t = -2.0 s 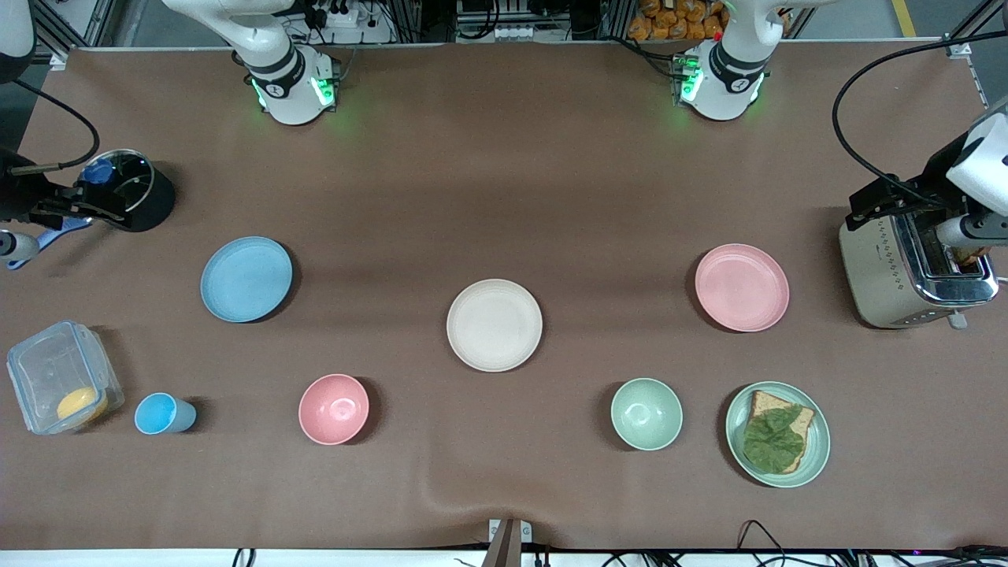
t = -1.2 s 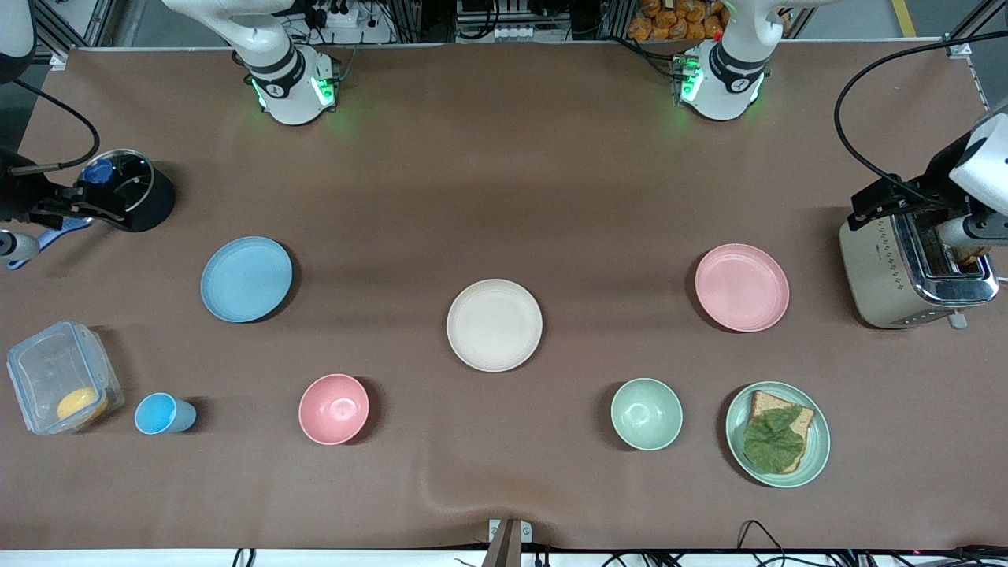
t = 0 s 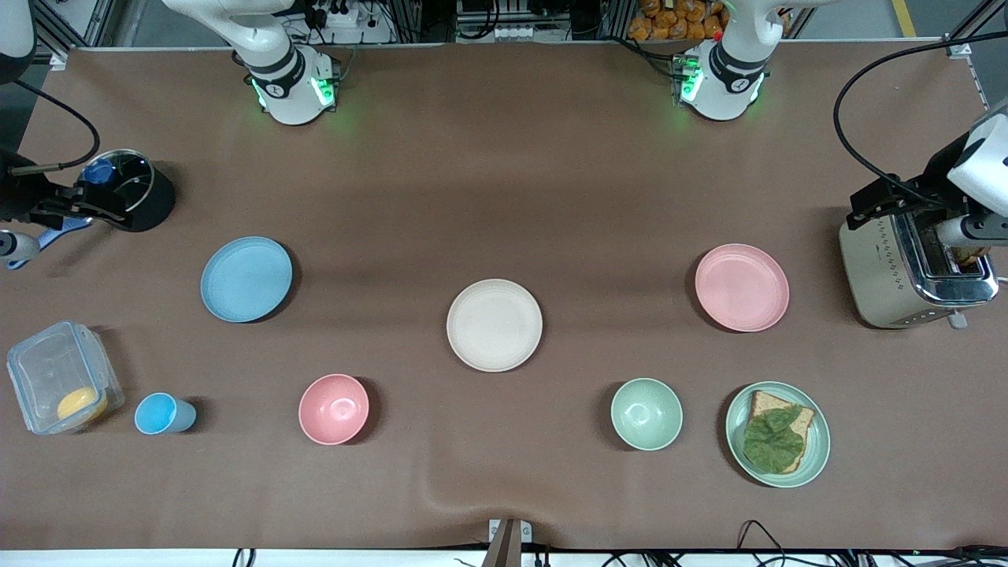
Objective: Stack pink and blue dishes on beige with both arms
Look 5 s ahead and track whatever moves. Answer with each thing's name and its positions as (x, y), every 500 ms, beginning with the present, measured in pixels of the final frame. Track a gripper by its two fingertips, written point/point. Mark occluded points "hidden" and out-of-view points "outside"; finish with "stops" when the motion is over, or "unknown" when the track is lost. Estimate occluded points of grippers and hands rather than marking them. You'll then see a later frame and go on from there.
pink plate: (742, 287) (742, 287) (742, 287) (742, 287) (743, 287) (743, 287) (726, 296) (651, 303) (550, 325) (514, 330) (505, 328)
blue plate: (247, 279) (247, 279) (247, 279) (247, 279) (247, 279) (248, 279) (255, 280) (254, 284) (250, 285) (283, 285) (331, 286)
robot's left gripper: (851, 225)/(914, 226) (839, 238)/(897, 237) (779, 290)/(825, 293) (771, 293)/(813, 298) (769, 286)/(798, 290) (779, 289)/(785, 290) (776, 295)/(778, 295) (702, 305)/(704, 305) (586, 325)/(588, 325) (535, 332)/(537, 332) (526, 315)/(536, 315)
robot's right gripper: (65, 224)/(129, 222) (86, 241)/(146, 234) (90, 268)/(141, 262) (124, 288)/(166, 278) (174, 294)/(206, 286) (193, 294)/(223, 287) (214, 294)/(222, 291) (212, 293)/(213, 292) (209, 294)/(210, 293) (210, 294)/(211, 293) (246, 295)/(247, 295)

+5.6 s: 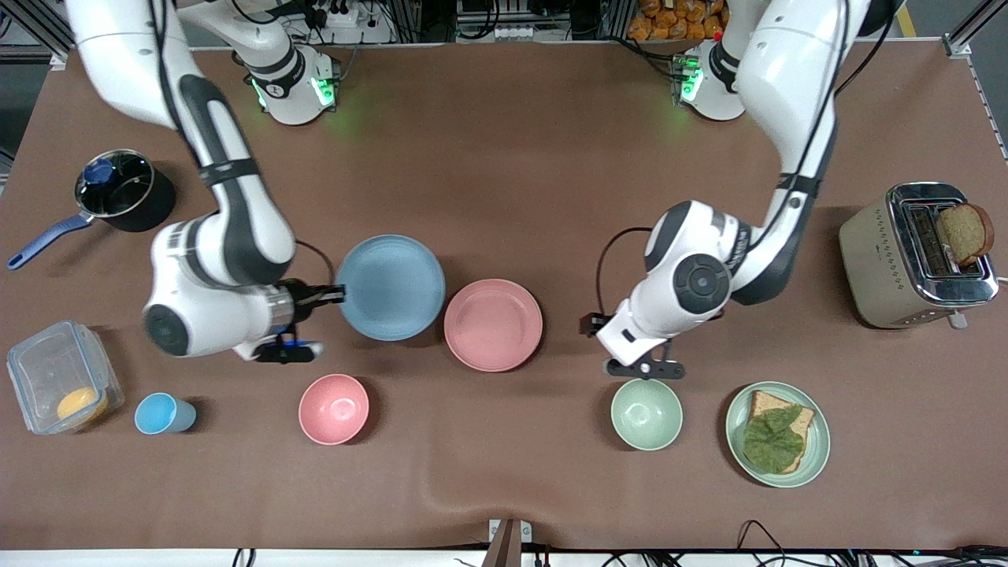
blue plate: (391, 287) (465, 301) (491, 313) (495, 317) stops
robot's left gripper: (587, 332)/(633, 335) (680, 329)/(732, 334) (765, 275)/(827, 278) (831, 237)/(895, 237) (832, 226)/(894, 225) stops
robot's right gripper: (340, 289)/(342, 289) (420, 298)/(422, 298) (443, 306)/(445, 306) (440, 312)/(461, 313) (362, 319)/(404, 322) (224, 316)/(271, 319) (134, 286)/(191, 291) (69, 233)/(129, 242) (84, 231)/(144, 239) stops

